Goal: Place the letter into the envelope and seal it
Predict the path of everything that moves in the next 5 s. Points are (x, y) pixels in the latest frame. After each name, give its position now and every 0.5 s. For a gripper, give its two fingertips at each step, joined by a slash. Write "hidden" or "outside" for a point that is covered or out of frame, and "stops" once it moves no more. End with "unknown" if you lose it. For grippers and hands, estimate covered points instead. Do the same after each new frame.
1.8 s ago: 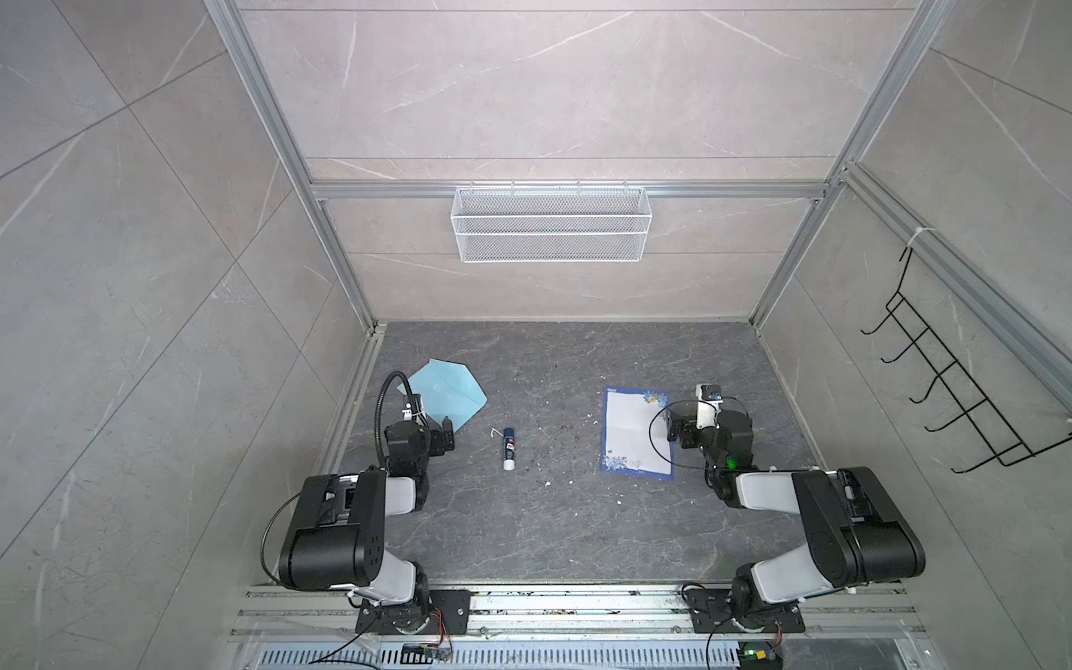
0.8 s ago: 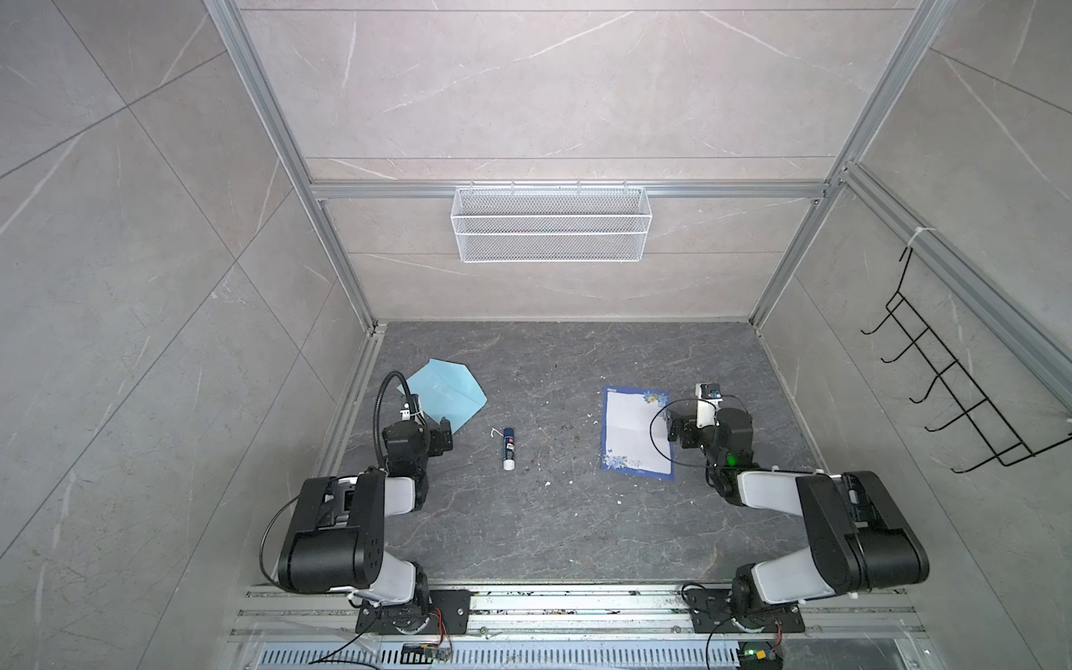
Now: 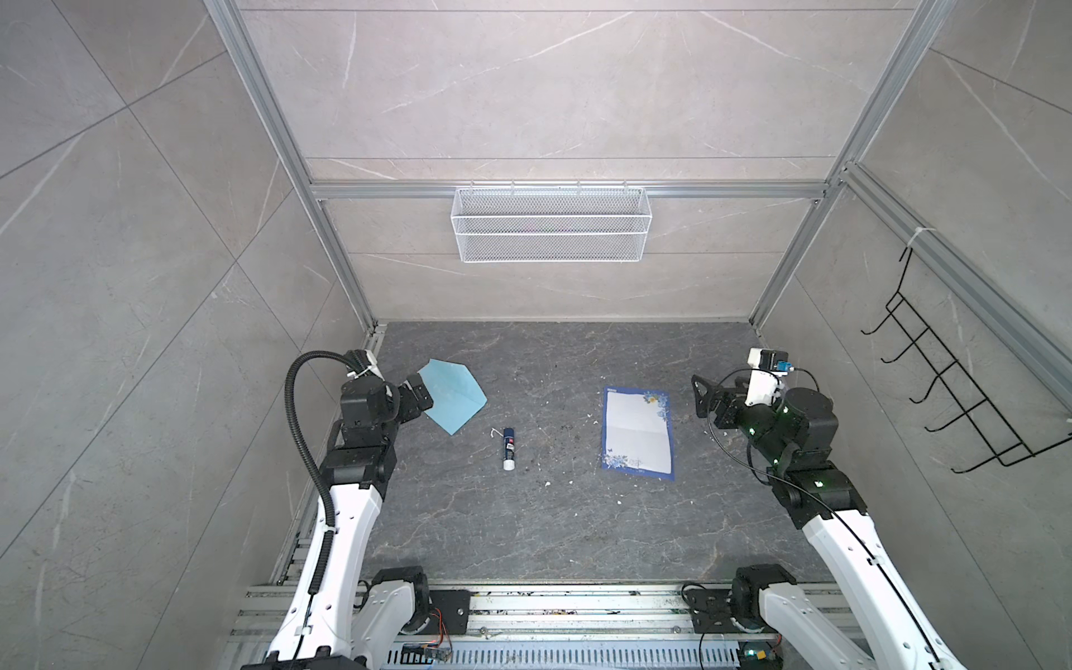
left gripper: (417, 374)/(377, 368) (444, 375)/(417, 382) (543, 404)/(536, 385) (588, 417)/(574, 397) (615, 434)/(601, 419) (623, 447)/(610, 425) (625, 449)/(610, 428) (626, 450)/(611, 430) (626, 450)/(611, 430) (624, 449)/(612, 433) (615, 448)/(612, 443)
right gripper: (693, 375)/(730, 380) (680, 394)/(717, 392) (673, 404)/(705, 402) (670, 422)/(692, 417) (672, 432)/(690, 427) (670, 451)/(690, 442) (665, 449)/(686, 439) (661, 448)/(682, 436) (656, 440)/(678, 430) stops

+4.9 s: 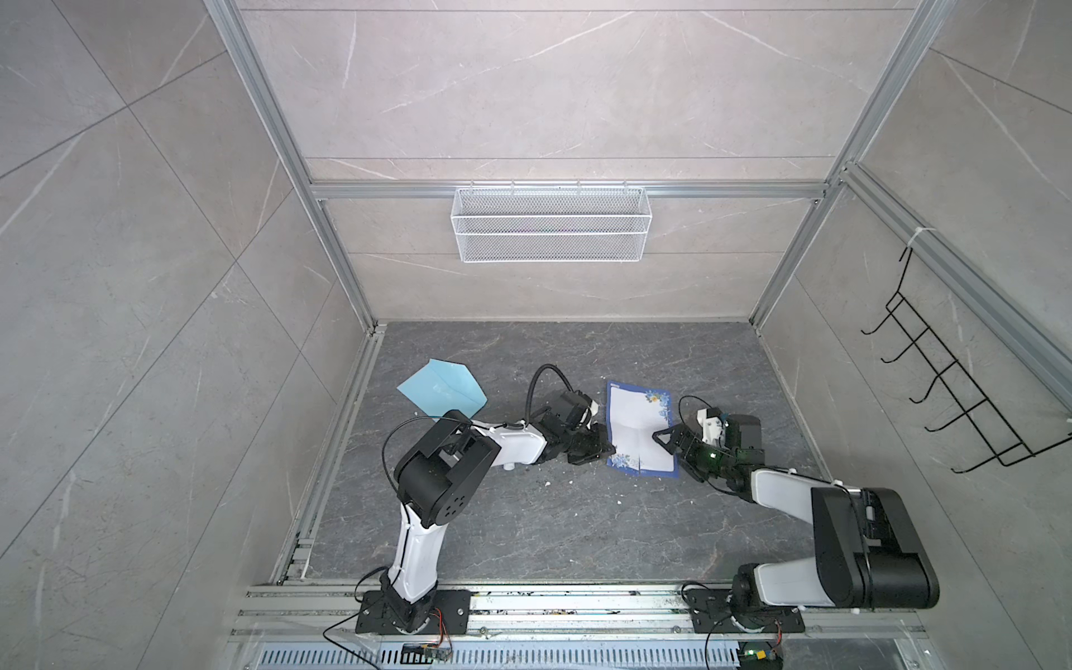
white letter with blue border: (640, 429) (623, 418) (609, 411) (606, 422) (604, 425) (594, 429) (586, 431) (581, 432) (595, 429) (591, 444) (587, 460)
left gripper: (616, 451)/(613, 446) (612, 437)/(609, 431) (608, 424)/(606, 417) (605, 418)/(602, 411) (598, 415)/(594, 408) (587, 420)/(584, 413) (580, 421)/(576, 412) (576, 420)/(571, 407) (566, 435)/(541, 432) (568, 447)/(547, 445) (571, 459)/(553, 458)
right gripper: (652, 435)/(675, 425) (670, 418)/(691, 431) (685, 407)/(707, 432) (676, 424)/(708, 427) (629, 439)/(652, 460) (597, 438)/(618, 430) (586, 439)/(603, 424) (590, 442)/(600, 432) (613, 425)/(620, 425) (608, 438)/(615, 437) (603, 451)/(610, 449)

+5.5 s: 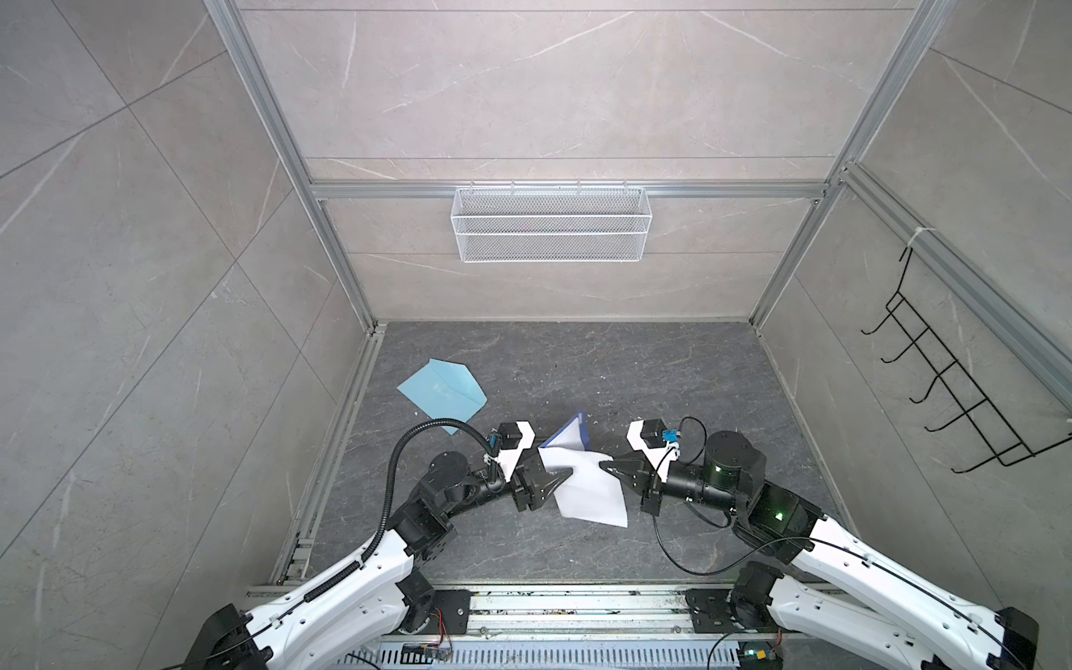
white letter with blue border: (583, 476) (588, 464) (586, 458) (586, 469) (587, 477) (592, 474) (600, 468) (599, 469) (597, 459) (593, 463) (591, 468)
right gripper: (598, 464)/(605, 461) (601, 454)/(608, 452) (599, 472)/(629, 467) (592, 480)/(619, 469) (584, 480)/(604, 470) (588, 464)/(599, 460) (600, 450)/(606, 447) (600, 448)/(607, 445) (604, 445)/(611, 441) (610, 456)/(630, 457) (595, 469)/(617, 463)

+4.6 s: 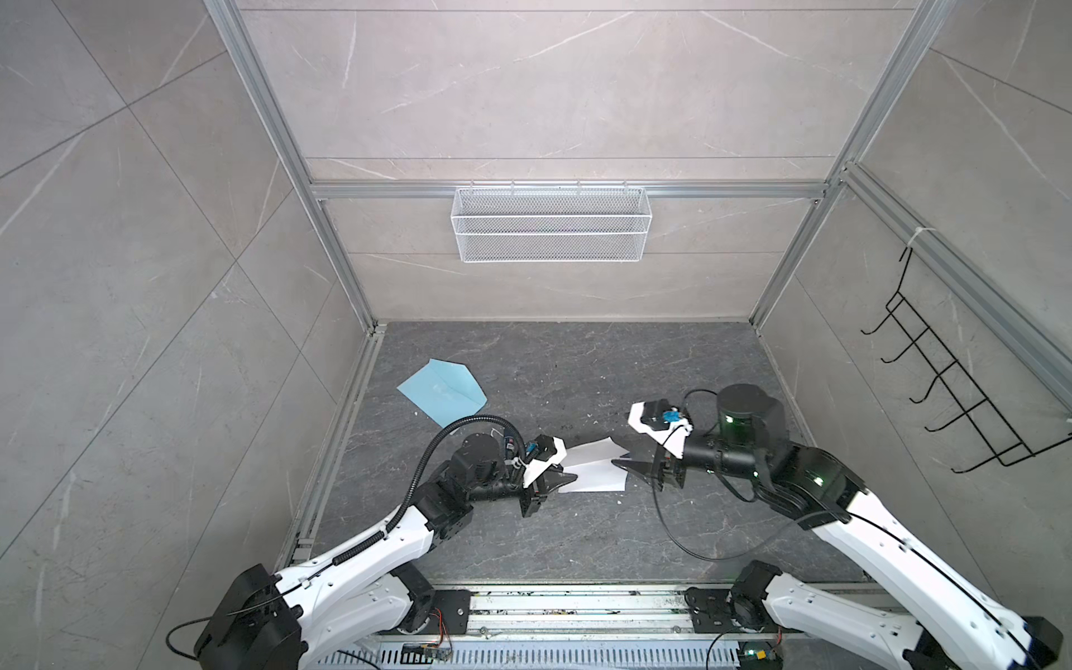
white letter with blue border: (591, 466) (591, 469) (593, 477) (599, 483) (601, 482) (598, 478) (595, 474) (591, 472) (586, 472) (536, 427) (454, 394)
left gripper: (578, 477)/(573, 474) (578, 476)/(573, 473) (578, 477)/(573, 473) (575, 483)/(562, 479) (572, 487)/(550, 482) (573, 482)/(552, 478) (574, 477)/(554, 473) (572, 473)/(555, 470) (566, 470)/(557, 468) (524, 439)/(518, 434) (452, 412)/(446, 409)
right gripper: (611, 461)/(637, 462) (589, 472)/(610, 464) (579, 472)/(593, 464) (583, 469)/(591, 465) (591, 468)/(598, 465) (595, 467)/(602, 464) (599, 466)/(606, 463) (604, 467)/(612, 463) (609, 470)/(620, 464) (589, 447)/(611, 441) (534, 394)/(556, 387)

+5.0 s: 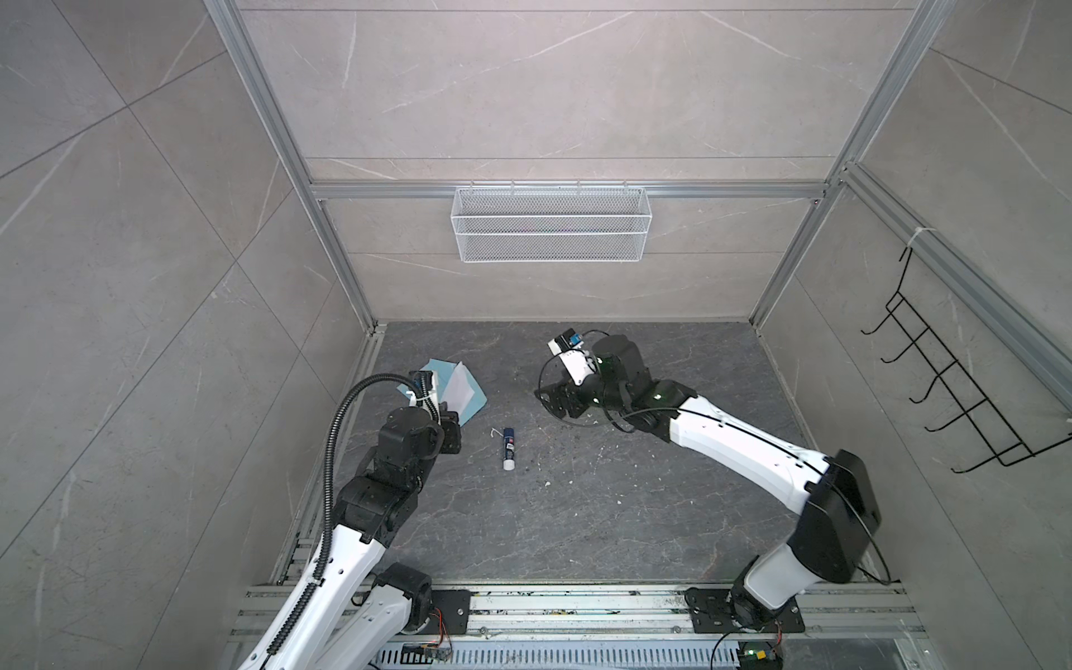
white letter with blue border: (454, 394) (446, 404) (447, 402) (448, 400) (449, 399) (451, 402) (462, 401) (476, 400) (486, 402) (495, 405) (506, 406)
light blue envelope: (442, 394) (442, 394) (442, 394) (442, 394) (442, 388) (449, 363) (482, 348) (566, 357) (603, 419) (594, 434) (595, 442)
left gripper: (452, 412)/(446, 409) (444, 414)/(437, 410) (443, 414)/(436, 410) (442, 414)/(435, 410) (442, 414)/(435, 411) (443, 417)/(436, 414) (450, 415)/(444, 411) (462, 412)/(457, 409) (472, 412)/(467, 409) (480, 414)/(475, 410) (491, 415)/(486, 412)
right gripper: (534, 394)/(556, 387) (472, 355)/(489, 347) (471, 376)/(483, 366) (472, 393)/(479, 382) (473, 391)/(477, 384) (473, 369)/(476, 362) (509, 352)/(514, 347) (580, 368)/(585, 363) (613, 432)/(616, 427) (618, 463)/(622, 454) (623, 475)/(627, 463)

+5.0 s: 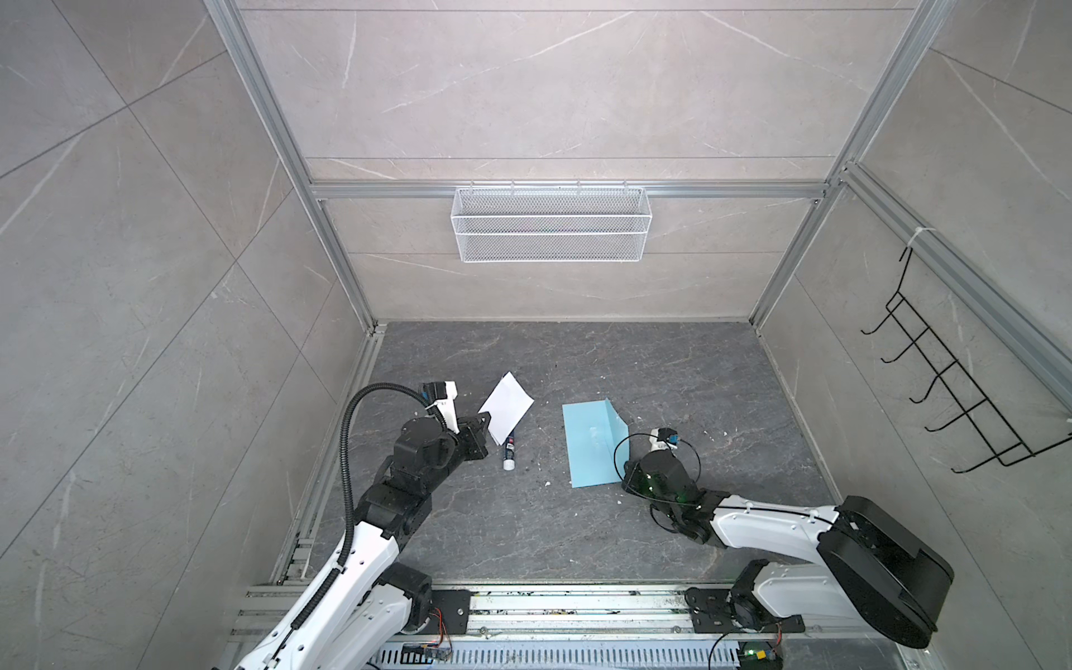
white letter with blue border: (506, 407) (511, 397) (528, 388) (538, 384) (538, 385) (539, 387) (585, 375) (612, 393) (622, 403) (628, 412) (628, 419)
left gripper: (491, 415)/(486, 412) (496, 407)/(491, 404) (511, 398)/(506, 394) (521, 395)/(516, 392) (522, 398)/(517, 394) (522, 400)/(517, 397) (547, 408)/(526, 402) (580, 436)/(562, 424) (584, 453)/(571, 441) (576, 460)/(570, 452) (574, 463)/(570, 457)
right gripper: (623, 477)/(626, 464) (625, 442)/(641, 449) (578, 412)/(593, 439) (546, 392)/(554, 407) (546, 393)/(553, 403) (546, 393)/(551, 399) (590, 380)/(595, 385) (616, 397)/(621, 401) (624, 406)/(627, 411) (629, 415)/(632, 420) (628, 422)/(631, 427)

